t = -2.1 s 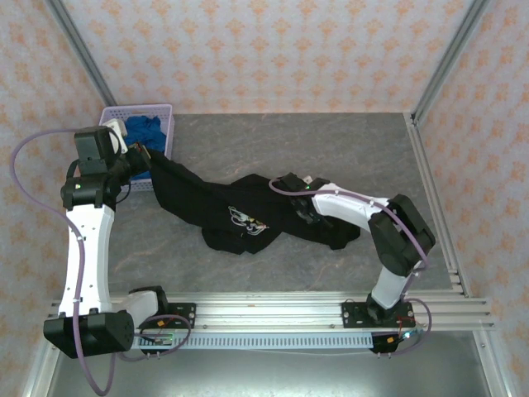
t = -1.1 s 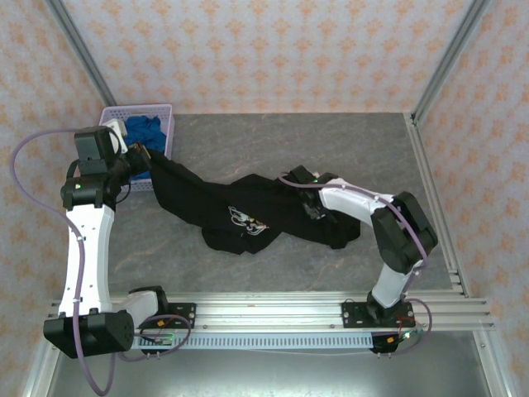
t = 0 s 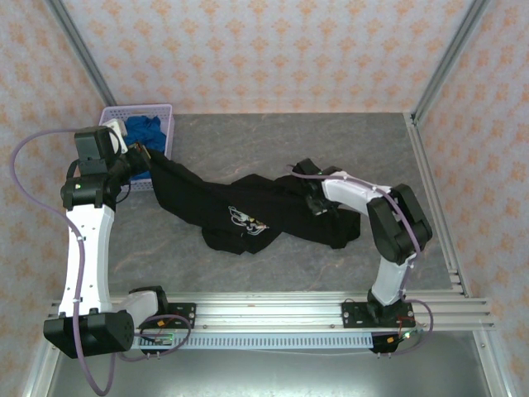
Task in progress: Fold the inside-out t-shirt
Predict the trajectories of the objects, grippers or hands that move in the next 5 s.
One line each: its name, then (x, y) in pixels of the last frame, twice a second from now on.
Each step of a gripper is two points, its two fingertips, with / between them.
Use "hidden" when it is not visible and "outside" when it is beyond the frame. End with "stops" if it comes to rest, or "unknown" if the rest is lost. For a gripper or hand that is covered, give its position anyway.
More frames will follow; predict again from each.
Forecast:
black floral t-shirt: (246, 208) (248, 207) (251, 205) (249, 206) (246, 207) (242, 206) (236, 203) (230, 199) (227, 206) (226, 213) (226, 213)
robot's left gripper: (142, 153)/(142, 153) (143, 152)/(143, 152) (142, 151)/(142, 151) (142, 151)/(142, 151) (142, 150)/(142, 150) (143, 151)/(143, 151) (142, 151)/(142, 151) (91, 139)/(91, 139) (111, 154)/(111, 154) (121, 156)/(121, 156) (123, 156)/(123, 156)
robot's right gripper: (328, 205)/(330, 204) (345, 177)/(345, 177) (335, 175)/(335, 175) (335, 230)/(336, 231) (329, 219)/(340, 221) (331, 222)/(331, 222) (337, 183)/(337, 183) (351, 184)/(351, 184) (330, 217)/(331, 217) (324, 225)/(333, 229) (324, 225)/(334, 229)

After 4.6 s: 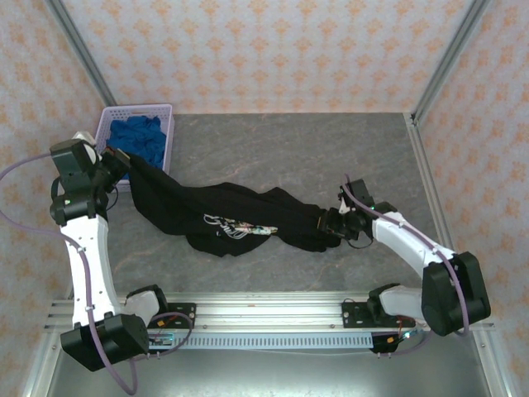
black floral t-shirt: (226, 213) (226, 213) (226, 213) (227, 213) (241, 202) (230, 171) (238, 172) (243, 118) (232, 86) (239, 133) (259, 182)
robot's left gripper: (121, 156)/(121, 156) (123, 156)/(123, 156) (123, 156)/(123, 156) (123, 156)/(123, 156) (126, 148)/(126, 148) (81, 93)/(81, 93) (56, 60)/(56, 60) (98, 13)/(98, 13) outside (19, 1)/(19, 1) (175, 68)/(176, 67)
robot's right gripper: (322, 226)/(332, 230) (325, 223)/(336, 227) (319, 228)/(332, 233) (320, 227)/(323, 228) (330, 175)/(330, 175) (404, 115)/(404, 115) (436, 117)/(436, 117) (388, 57)/(388, 57) (424, 23)/(424, 23) (439, 74)/(439, 74) (361, 98)/(362, 98)

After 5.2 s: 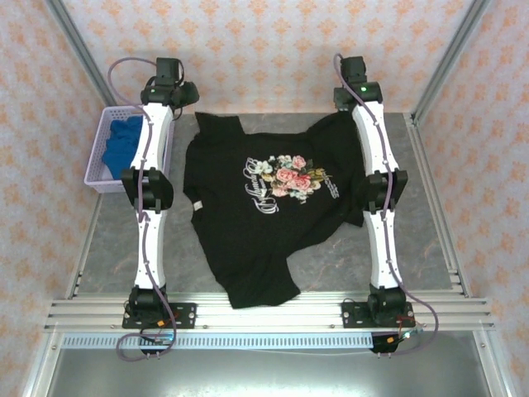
black floral t-shirt: (266, 194) (269, 192) (269, 191) (269, 191) (270, 188) (272, 182) (274, 181) (274, 182) (272, 182) (266, 181) (263, 181)
robot's left gripper: (182, 95)/(191, 92) (190, 104)/(208, 98) (215, 159)/(233, 158) (217, 214)/(236, 214) (210, 212)/(217, 211) (207, 200)/(211, 199) (207, 199)/(211, 198) (207, 199)/(211, 198) (207, 199)/(210, 198) (190, 194)/(198, 190) (253, 214)/(268, 216)
robot's right gripper: (346, 99)/(354, 99) (344, 131)/(359, 129) (357, 186)/(376, 189) (353, 207)/(366, 213) (374, 200)/(374, 200) (390, 196)/(392, 196) (384, 190)/(395, 192) (374, 206)/(386, 214) (375, 209)/(379, 212) (369, 196)/(369, 196) (366, 200)/(366, 200)

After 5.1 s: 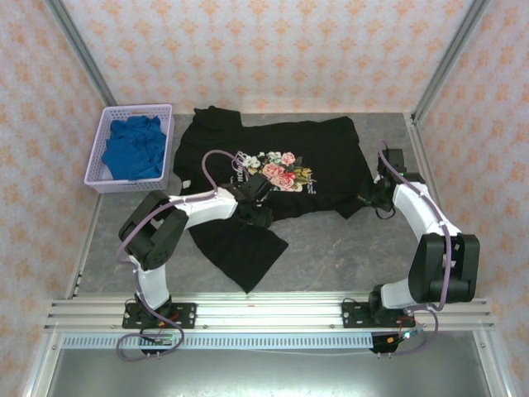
black floral t-shirt: (262, 181) (260, 182) (257, 183) (257, 184) (257, 184) (256, 184) (249, 181) (256, 185) stops
robot's left gripper: (251, 218)/(266, 221) (236, 222)/(236, 223) (231, 222)/(231, 222) (231, 223)/(231, 223) stops
robot's right gripper: (366, 198)/(366, 199) (369, 200)/(369, 200) (371, 189)/(373, 189) (363, 194)/(374, 195) (338, 194)/(353, 198) (356, 195)/(356, 195) (350, 158)/(350, 158) (351, 208)/(352, 208) (366, 212)/(375, 216) (356, 217)/(367, 225) (355, 206)/(365, 213)

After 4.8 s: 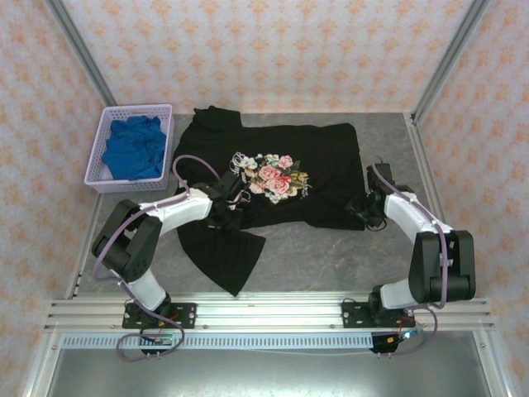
black floral t-shirt: (258, 187) (258, 187) (258, 187) (257, 186) (256, 186) (256, 186) (255, 185) (251, 159) (251, 157) (256, 179) (260, 201)
robot's left gripper: (232, 226)/(232, 226) (232, 226)/(232, 226) (232, 226)/(232, 226) (231, 223)/(234, 223) (238, 233)/(253, 238) (224, 275)/(243, 282) (236, 280)/(240, 281) (211, 175)/(211, 175) (53, 90)/(53, 90) (72, 30)/(72, 30) (194, 75)/(200, 76)
robot's right gripper: (353, 209)/(364, 217) (354, 207)/(365, 214) (356, 213)/(357, 214) (363, 200)/(363, 200) (360, 186)/(360, 186) (356, 186)/(356, 186) (356, 186)/(356, 186) (368, 148)/(368, 148) (457, 94)/(457, 94) (470, 84)/(470, 84) (364, 102)/(368, 102)

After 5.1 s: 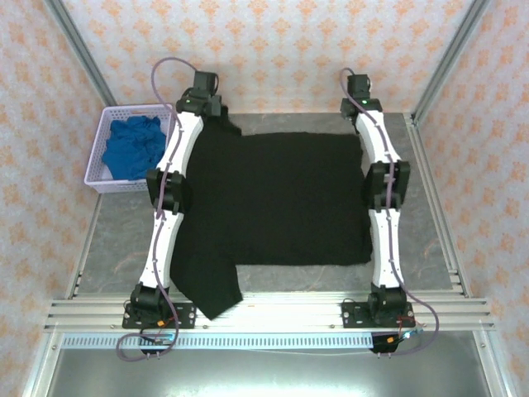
black floral t-shirt: (261, 205) (261, 200) (261, 195) (260, 192) stops
robot's left gripper: (197, 100)/(212, 100) (188, 94)/(212, 91) (185, 149)/(209, 147) (195, 216)/(217, 212) (195, 224)/(217, 220) (197, 221)/(218, 216) stops
robot's right gripper: (352, 108)/(361, 110) (328, 118)/(343, 117) (340, 149)/(361, 144) (357, 203)/(377, 205) (376, 210)/(383, 211) (372, 207)/(386, 211) (372, 222)/(378, 224) (388, 215)/(391, 216) (382, 220)/(391, 224) (373, 222)/(382, 229) (376, 222)/(378, 223)

